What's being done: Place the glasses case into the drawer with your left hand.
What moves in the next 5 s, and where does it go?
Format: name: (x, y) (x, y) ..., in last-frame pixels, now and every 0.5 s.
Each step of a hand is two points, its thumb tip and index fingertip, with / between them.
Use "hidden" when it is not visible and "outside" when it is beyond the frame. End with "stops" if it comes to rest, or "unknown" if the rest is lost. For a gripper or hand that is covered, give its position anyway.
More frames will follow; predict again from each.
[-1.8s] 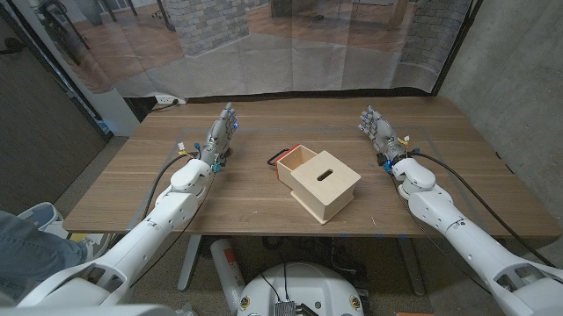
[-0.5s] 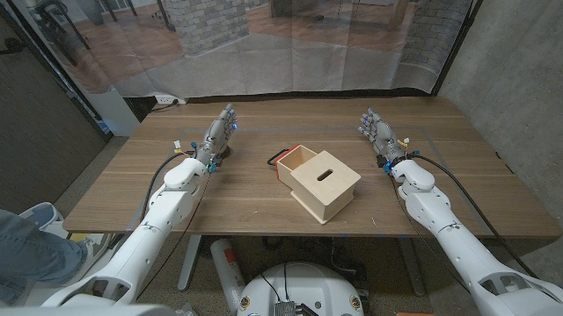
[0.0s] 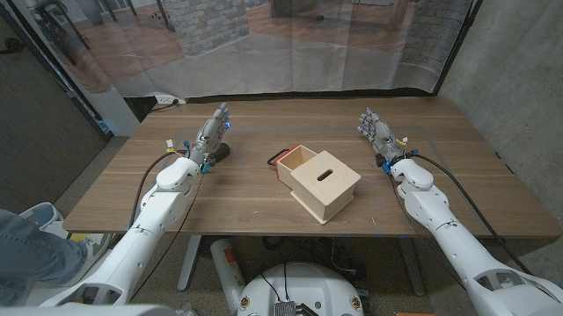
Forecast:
left robot hand: (224, 103)/(228, 110) (218, 102)/(221, 108) (211, 101)/(214, 107) (203, 100)/(206, 106) (194, 100)/(198, 106) (186, 100)/(189, 105) (179, 102)/(182, 105) (174, 105)/(176, 105) (171, 107)/(171, 105) (171, 108)/(167, 106) (176, 111)/(167, 108)

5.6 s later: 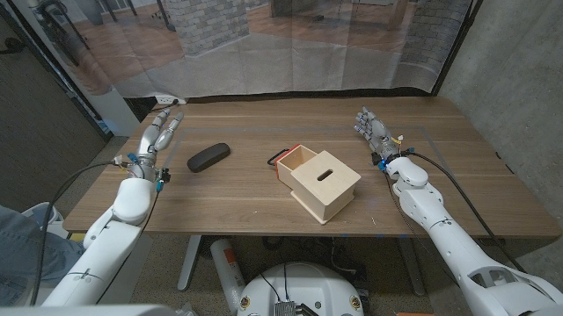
left robot hand: (181, 114)/(167, 111) (187, 117)/(172, 110) (190, 118)/(171, 109) (191, 122)/(168, 110) (192, 127)/(165, 111) (194, 133)/(166, 113) (196, 140)/(168, 118) (200, 143)/(172, 121) (202, 145)/(176, 125) (205, 148)/(179, 128) (208, 151)/(183, 131)

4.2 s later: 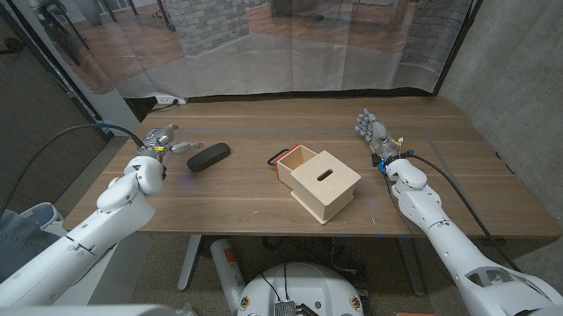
left robot hand: (203, 146)/(177, 126) (206, 149)/(181, 129) (209, 153)/(184, 133) (210, 157)/(186, 137) (211, 160)/(187, 141) (212, 162)/(189, 144) (213, 163)/(191, 147) (215, 164)/(194, 150) (216, 165)/(195, 152) stops

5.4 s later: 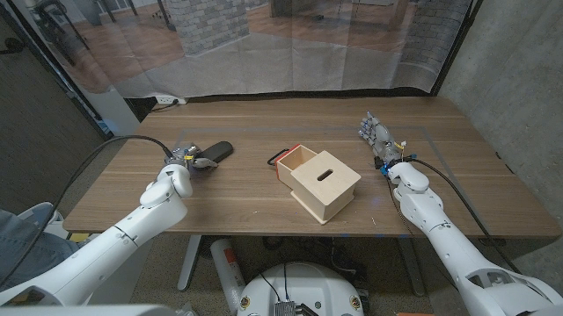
black glasses case: (212, 155) (209, 152) (209, 150) (210, 144) (213, 135) (216, 128) (219, 121) (225, 115) (229, 112) (235, 111) (243, 108)
left robot hand: (217, 165)/(200, 150) (215, 161)/(199, 146) (215, 158)/(199, 143) (216, 152)/(200, 137) (218, 144)/(203, 128) (220, 137)/(207, 121) (223, 132)/(211, 114) (229, 126)/(216, 107) (232, 125)/(222, 104) (238, 124)/(229, 101) (244, 122)/(237, 98)

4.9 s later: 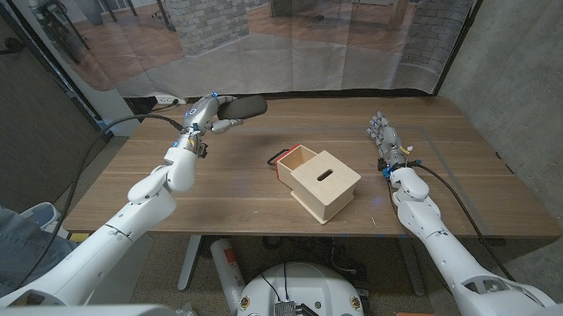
black glasses case: (242, 108) (246, 110) (249, 110) (258, 112) (263, 116) (267, 120) (270, 124) (273, 127) (276, 129) (278, 131) (282, 135)
left robot hand: (243, 122)/(236, 98) (246, 123)/(241, 98) (249, 124)/(245, 98) (256, 126)/(255, 100) (260, 130)/(261, 103) (263, 133)/(266, 107) (265, 137)/(269, 111) (267, 139)/(273, 114) (269, 141)/(276, 116) (271, 142)/(280, 118) (274, 144)/(284, 122)

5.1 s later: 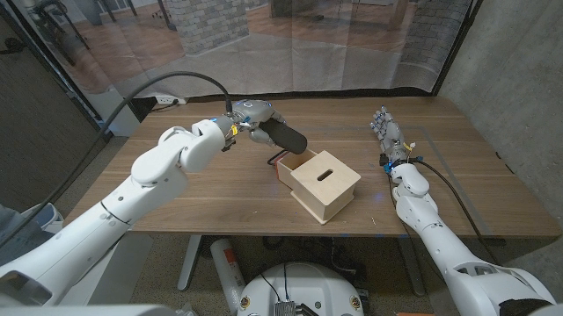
black glasses case: (282, 136) (283, 140) (285, 146) (289, 150) (292, 152) (294, 153) (296, 155) (296, 157) stops
left robot hand: (274, 145)/(285, 123) (275, 149)/(287, 128) (277, 153)/(289, 133) (281, 157)/(293, 136) (283, 158)/(295, 138) (285, 161)/(299, 141) (288, 163)/(301, 143) (292, 162)/(301, 144) (293, 162)/(301, 143) (293, 154)/(298, 135) (293, 142)/(294, 122)

